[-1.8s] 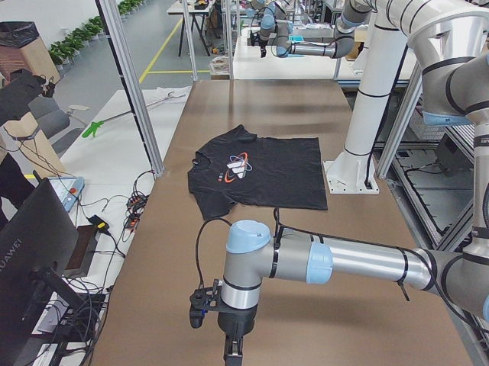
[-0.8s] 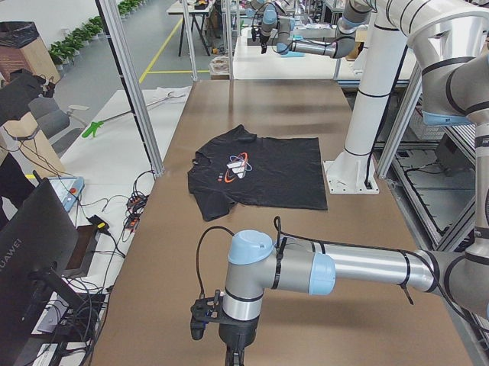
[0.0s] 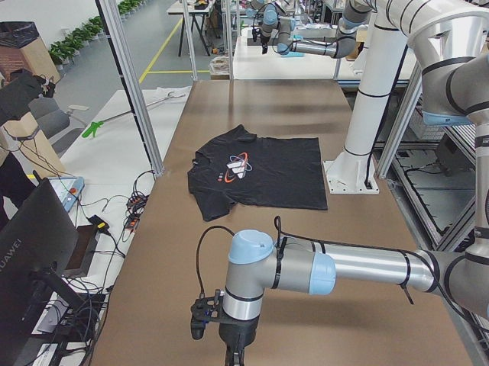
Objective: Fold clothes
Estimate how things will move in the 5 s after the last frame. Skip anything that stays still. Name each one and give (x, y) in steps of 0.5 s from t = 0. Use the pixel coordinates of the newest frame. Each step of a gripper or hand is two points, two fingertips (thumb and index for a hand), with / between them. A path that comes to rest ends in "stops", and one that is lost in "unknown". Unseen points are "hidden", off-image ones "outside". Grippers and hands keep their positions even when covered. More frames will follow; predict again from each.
left gripper: outside outside (186, 335)/(189, 329) (181, 301)/(184, 295) (177, 266)/(179, 260) (181, 248)/(183, 243) (185, 230)/(186, 226) (189, 220)/(191, 216) (195, 224)/(197, 220) (200, 226)/(202, 223) (203, 221)/(204, 218)
right gripper: (263, 54)/(266, 54) (259, 54)/(262, 54) (255, 54)/(257, 54) (250, 62)/(252, 61) (244, 72)/(246, 71) (239, 87)/(240, 86) (233, 102)/(235, 101) (229, 112)/(231, 111) stops

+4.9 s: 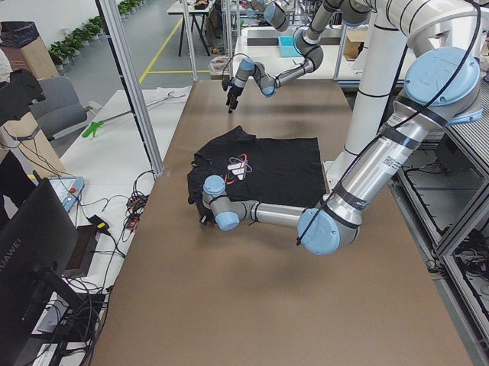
left gripper: (202, 223)/(203, 221) (206, 212)/(208, 211) (211, 202)/(212, 200) (215, 192)/(217, 190) (220, 183)/(221, 181) (224, 173)/(226, 172) stops
right gripper: (229, 114)/(231, 112) (229, 113)/(231, 112) (229, 113)/(231, 111) (228, 115)/(230, 113) (227, 118)/(229, 117) (225, 121)/(228, 120) (227, 123)/(229, 121) (232, 122)/(234, 121) (235, 124)/(236, 122) (236, 126)/(238, 124) (238, 128)/(240, 126)
hand on the right: outside outside (37, 66)/(43, 68) outside outside outside outside outside outside outside (85, 100)/(86, 104)

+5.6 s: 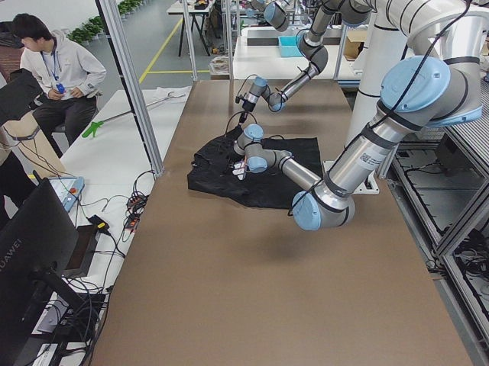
left gripper: (224, 172)/(225, 171) (223, 173)/(224, 172) (222, 174)/(223, 173) (221, 174)/(223, 173) (221, 174)/(222, 172) (221, 173)/(222, 172) (221, 173)/(222, 171) (221, 173)/(222, 171) (221, 171)/(223, 168) (221, 167)/(223, 164) (221, 164)/(223, 161)
right gripper: (238, 128)/(240, 127) (235, 134)/(237, 133) (232, 140)/(233, 140) (228, 143)/(229, 142) (223, 143)/(225, 142) (223, 142)/(224, 141) (222, 142)/(224, 141) (222, 142)/(224, 141) (222, 140)/(224, 139) (221, 137)/(223, 135) (221, 134)/(223, 132)
hand on the left: (60, 93)/(63, 96) (59, 90)/(62, 93) (58, 86)/(61, 90) (58, 87)/(61, 91) (60, 91)/(61, 94) (69, 99)/(71, 103) (73, 104)/(75, 109) (63, 104)/(66, 108) (57, 104)/(61, 107) (57, 103)/(60, 106) (63, 98)/(66, 101)
hand on the right: (73, 91)/(71, 95) (70, 88)/(68, 92) (67, 86)/(66, 90) (71, 86)/(69, 90) (78, 88)/(76, 92) (78, 97)/(77, 102) (79, 103)/(77, 108) (81, 101)/(78, 106) stops

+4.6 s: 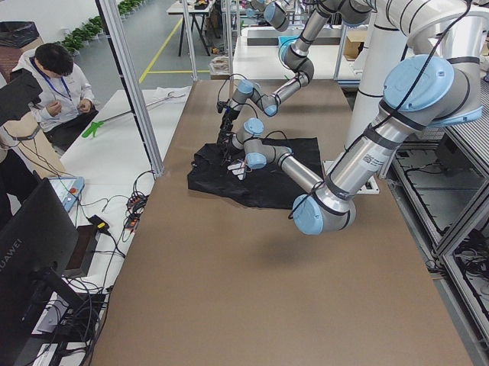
left gripper: (222, 165)/(223, 162) (221, 164)/(223, 161) (221, 162)/(223, 159) (221, 160)/(222, 157) (220, 158)/(222, 155) (220, 158)/(222, 155) (220, 158)/(222, 155) (221, 158)/(222, 155) (222, 159)/(224, 156) (232, 168)/(234, 164) (242, 176)/(243, 172)
right gripper: (221, 136)/(223, 134) (221, 133)/(223, 132) (220, 130)/(223, 129) (220, 127)/(222, 125) (222, 122)/(224, 120) (225, 116)/(228, 115) (227, 114)/(230, 113) (228, 116)/(230, 114) (230, 117)/(232, 115) (239, 117)/(241, 115) (248, 117)/(251, 116)
hand on the left: (57, 102)/(60, 106) (65, 96)/(69, 100) (73, 90)/(77, 94) (77, 87)/(81, 91) (75, 93)/(79, 96) (74, 101)/(78, 104) (77, 109)/(80, 112) (83, 117)/(86, 121) (88, 125)/(90, 128) (87, 127)/(90, 131) (87, 129)/(90, 133)
hand on the right: (81, 103)/(78, 108) (81, 97)/(79, 102) (82, 92)/(79, 96) (82, 89)/(79, 93) (83, 90)/(79, 95) (85, 93)/(81, 98) (89, 96)/(87, 102) (95, 99)/(95, 105) (100, 102)/(102, 108) stops

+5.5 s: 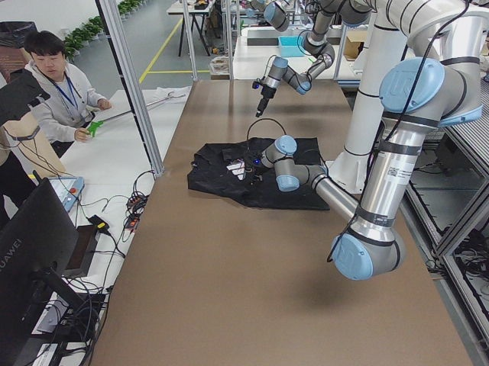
left gripper: (251, 184)/(252, 180) (275, 190)/(276, 186) (296, 196)/(297, 192) (311, 203)/(312, 200) (326, 211)/(327, 207) (330, 214)/(332, 210) (330, 216)/(332, 211) (330, 214)/(331, 209) (330, 212)/(330, 208) stops
right gripper: (257, 117)/(259, 116) (271, 125)/(274, 123) (283, 130)/(285, 128) (288, 129)/(291, 128) (293, 129)/(296, 127) (295, 129)/(297, 127) (295, 129)/(297, 127) (295, 129)/(297, 127) (300, 132)/(302, 130) (305, 135)/(307, 133) (311, 138)/(313, 137)
hand on the left: (86, 130)/(90, 135) (87, 131)/(91, 135) (87, 131)/(90, 135) (86, 130)/(89, 134) (84, 128)/(87, 133) (70, 116)/(70, 118) (51, 100)/(48, 99) (49, 97)/(44, 95) (50, 98)/(45, 96) (51, 100)/(46, 97) (52, 102)/(47, 99)
hand on the right: (100, 103)/(102, 108) (100, 103)/(102, 108) (100, 103)/(102, 108) (100, 103)/(102, 108) (101, 103)/(102, 108) (97, 104)/(99, 109) (92, 104)/(93, 109) stops

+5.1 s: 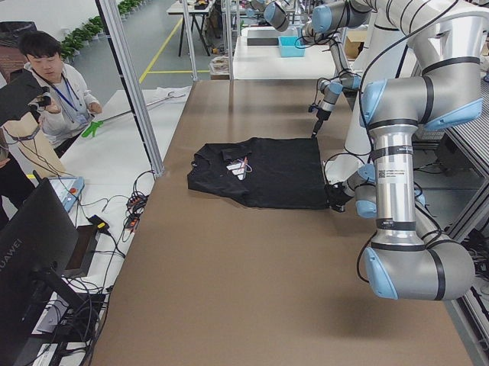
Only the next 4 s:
black printed T-shirt: (258, 172) (258, 172) (258, 172) (258, 172) (258, 172) (255, 171) (250, 170) (246, 168) (251, 164)
left gripper: (329, 208)/(329, 207) (329, 208)/(329, 207) (329, 208)/(329, 207) (329, 208)/(329, 207) (327, 207)/(328, 206) (315, 196)/(316, 195) (299, 182)/(301, 181) (286, 169)/(289, 169) (306, 165)/(308, 164)
right gripper: (312, 139)/(314, 137) (313, 140)/(315, 138) (314, 140)/(316, 138) (315, 140)/(317, 139) (316, 139)/(317, 138) (307, 133)/(309, 132) (296, 124)/(298, 124) (288, 116)/(290, 116) (308, 111)/(311, 111)
hand on the left: (52, 102)/(47, 99) (53, 99)/(49, 96) (51, 109)/(44, 110) (65, 119)/(66, 123) (69, 136)/(70, 142) (70, 134)/(71, 140) (72, 123)/(74, 128) (74, 113)/(77, 116) (76, 103)/(80, 107)
hand on the right: (89, 107)/(92, 111) (89, 107)/(92, 111) (89, 107)/(92, 111) (89, 107)/(92, 111) (90, 107)/(92, 111) (90, 103)/(91, 107) (89, 98)/(88, 101) (88, 92)/(86, 94) (89, 82)/(86, 81)

